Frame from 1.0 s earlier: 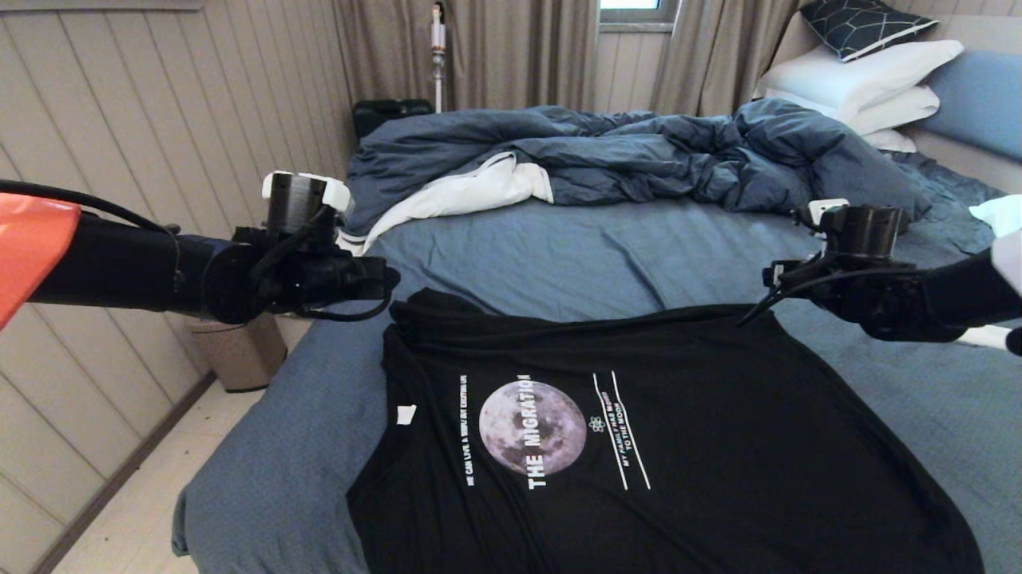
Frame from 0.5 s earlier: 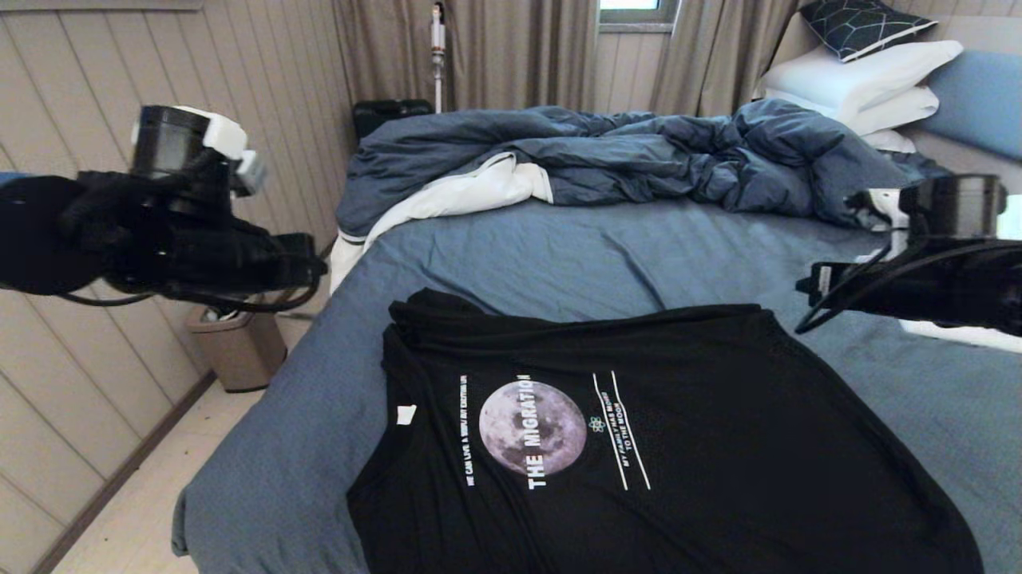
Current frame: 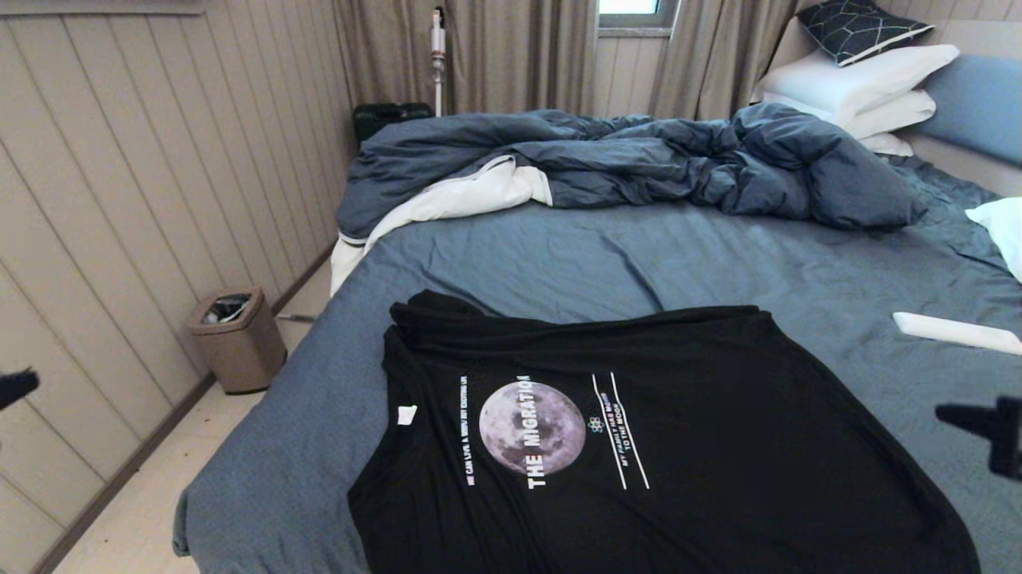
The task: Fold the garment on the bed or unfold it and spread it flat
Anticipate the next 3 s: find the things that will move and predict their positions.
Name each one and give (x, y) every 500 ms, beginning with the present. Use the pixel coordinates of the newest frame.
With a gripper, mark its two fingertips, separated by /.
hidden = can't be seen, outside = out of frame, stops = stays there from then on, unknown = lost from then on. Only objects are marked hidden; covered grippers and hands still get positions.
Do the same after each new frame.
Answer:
robot's left gripper: (41, 388)/(43, 387) outside outside outside outside outside outside
robot's right gripper: (939, 402)/(942, 403) outside outside outside outside outside outside

